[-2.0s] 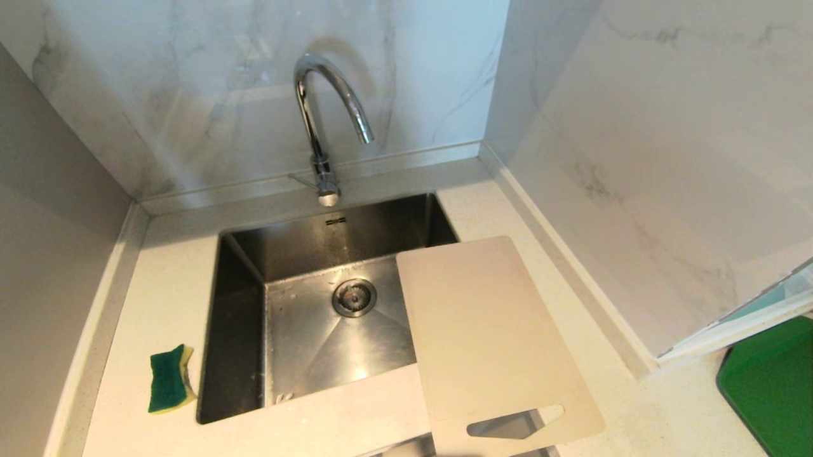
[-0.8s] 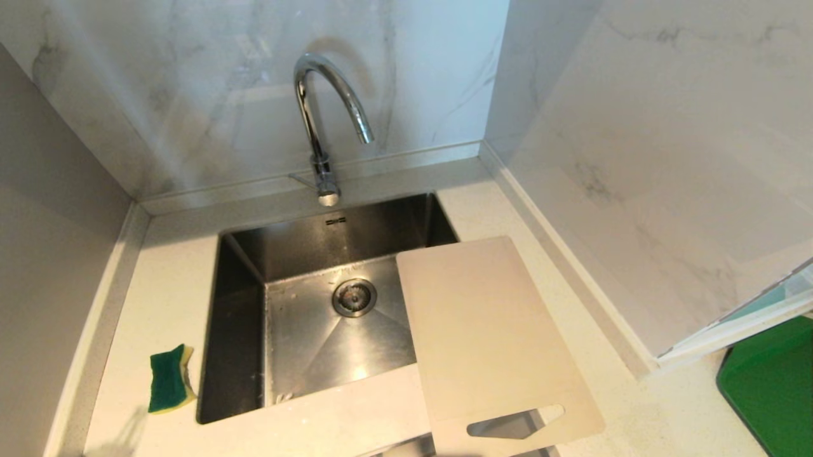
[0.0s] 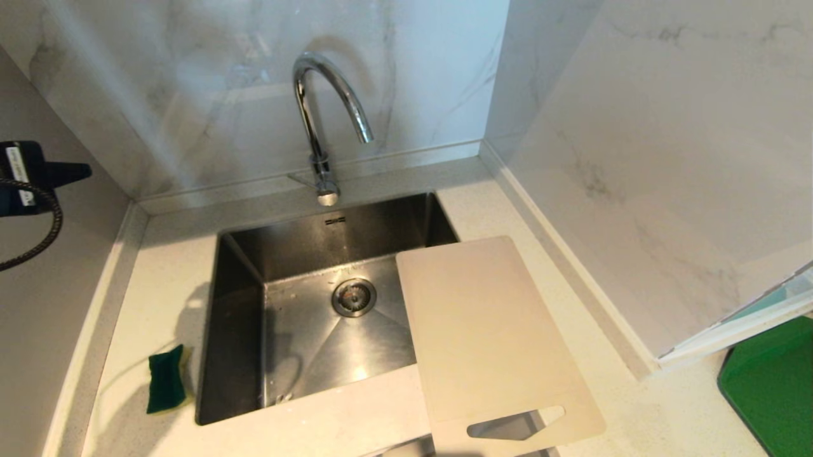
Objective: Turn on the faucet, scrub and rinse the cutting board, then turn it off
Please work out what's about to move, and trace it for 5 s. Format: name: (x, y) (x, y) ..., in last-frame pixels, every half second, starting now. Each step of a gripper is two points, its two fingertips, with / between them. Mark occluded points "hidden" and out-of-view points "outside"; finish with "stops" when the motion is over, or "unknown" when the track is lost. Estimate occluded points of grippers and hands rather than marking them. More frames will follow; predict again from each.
robot's left gripper: (83, 176)/(85, 175) (182, 174)/(183, 174) (238, 186)/(239, 186) (261, 189)/(262, 189) (264, 176)/(265, 176) (270, 176)/(271, 176) (279, 181)/(280, 181) (279, 176)/(280, 176) (279, 172)/(280, 172) (280, 164)/(281, 164) (289, 172)/(291, 172)

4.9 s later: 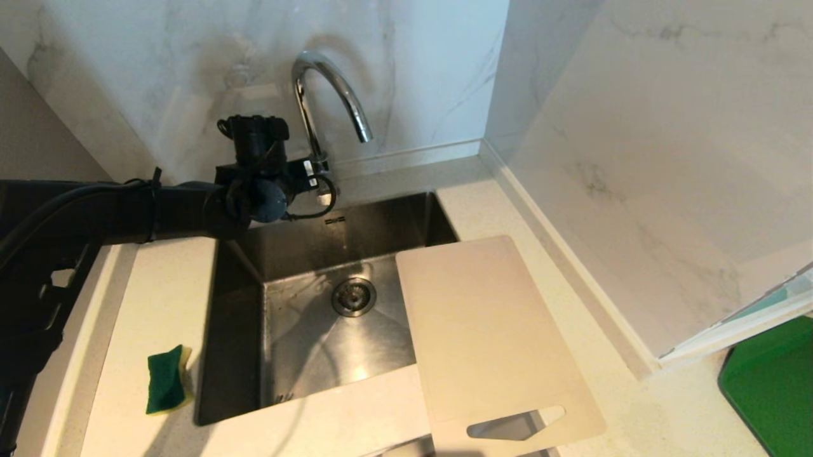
robot's left gripper: (289, 172)/(290, 171) (277, 172)/(306, 164) (257, 175)/(301, 160) (260, 187)/(308, 171) (259, 196)/(308, 179) (257, 207)/(307, 193) (262, 220)/(312, 208) (260, 210)/(312, 197) (265, 185)/(315, 165) (255, 182)/(303, 153) (244, 189)/(289, 156)

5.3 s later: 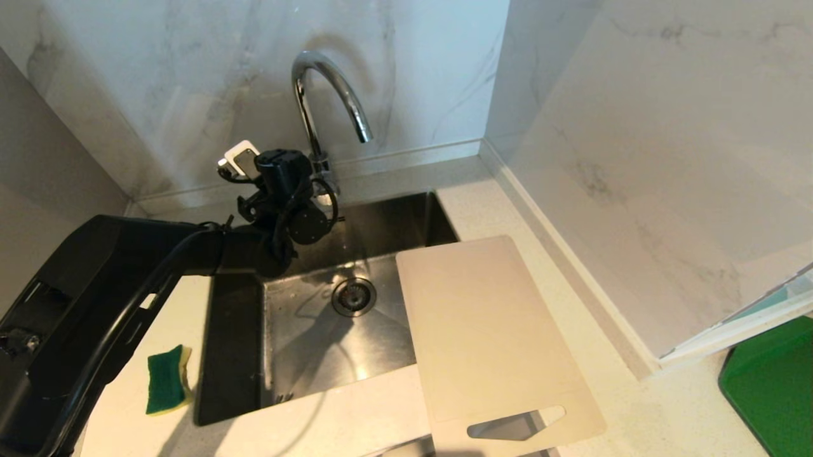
robot's left gripper: (243, 197)/(287, 164) (243, 207)/(286, 176) (235, 216)/(277, 186) (241, 209)/(283, 177) (240, 202)/(282, 167) (241, 212)/(282, 180) (232, 220)/(273, 188) (231, 201)/(274, 169) (223, 184)/(269, 152) (232, 198)/(278, 170) (237, 214)/(283, 190)

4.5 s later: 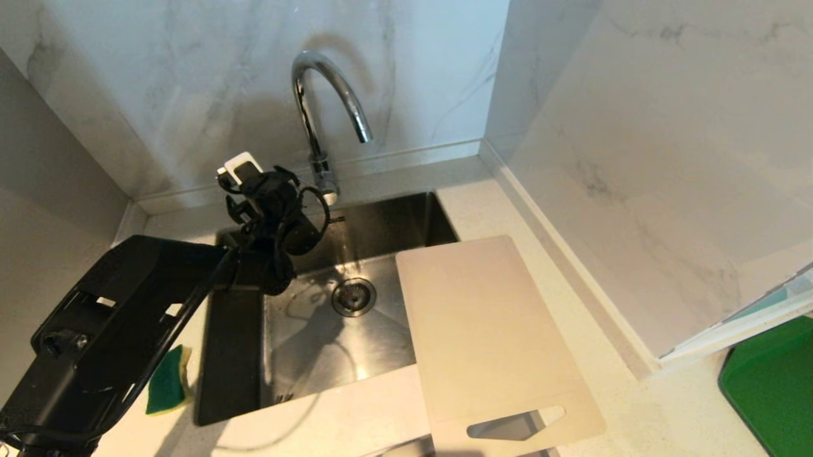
robot's left gripper: (231, 197)/(277, 168) (237, 214)/(283, 189) (236, 202)/(284, 179) (234, 168)/(286, 151) (237, 180)/(287, 164) (260, 182)/(304, 160) (266, 178)/(310, 156) (262, 175)/(309, 159) (256, 181)/(303, 165) (248, 193)/(294, 178) (249, 191)/(296, 175)

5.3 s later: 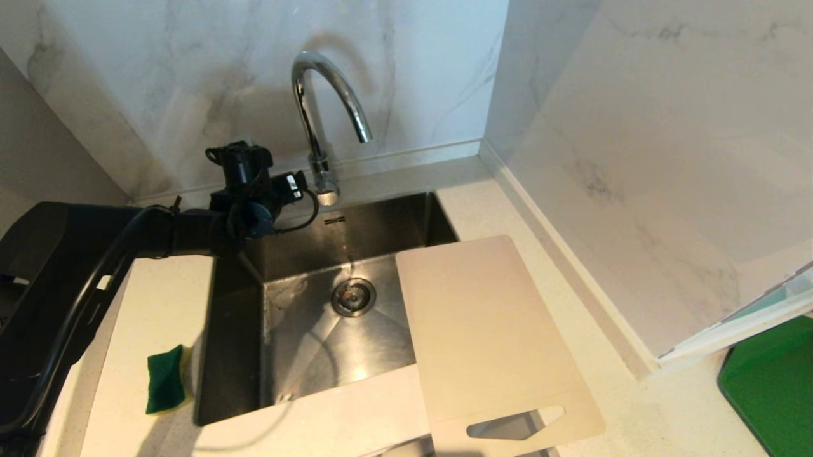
robot's left gripper: (249, 193)/(296, 178) (251, 204)/(298, 190) (254, 209)/(300, 195) (260, 211)/(307, 197) (260, 209)/(307, 192) (254, 178)/(305, 156) (243, 169)/(298, 147) (229, 183)/(253, 177) (188, 298)/(192, 297) (135, 394)/(189, 380) (111, 409)/(187, 385)

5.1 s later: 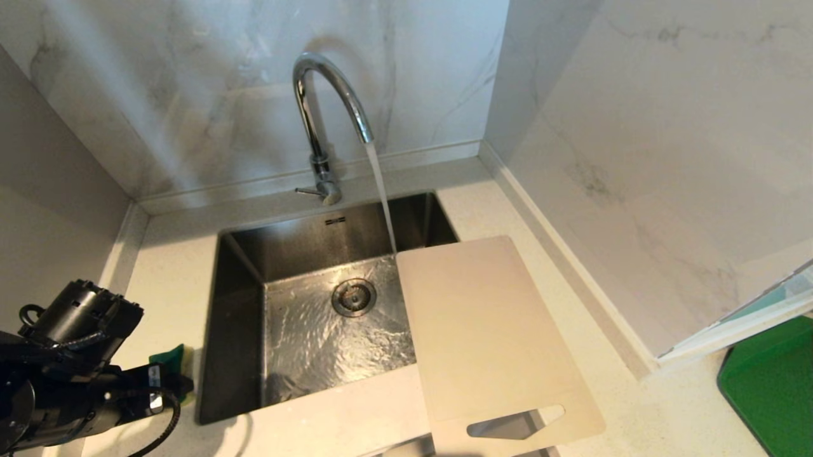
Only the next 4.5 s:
green and yellow sponge: (169, 380) (169, 380) (169, 380) (169, 380) (169, 380) (167, 381) (165, 383) (163, 386) (153, 370) (142, 353)
robot's left gripper: (108, 411)/(186, 387) (98, 432)/(184, 399) (109, 431)/(189, 390) (126, 412)/(199, 372) (116, 401)/(188, 361) (115, 404)/(185, 364) (123, 404)/(191, 366) (144, 394)/(172, 377) (158, 383)/(159, 382) (144, 363)/(146, 362)

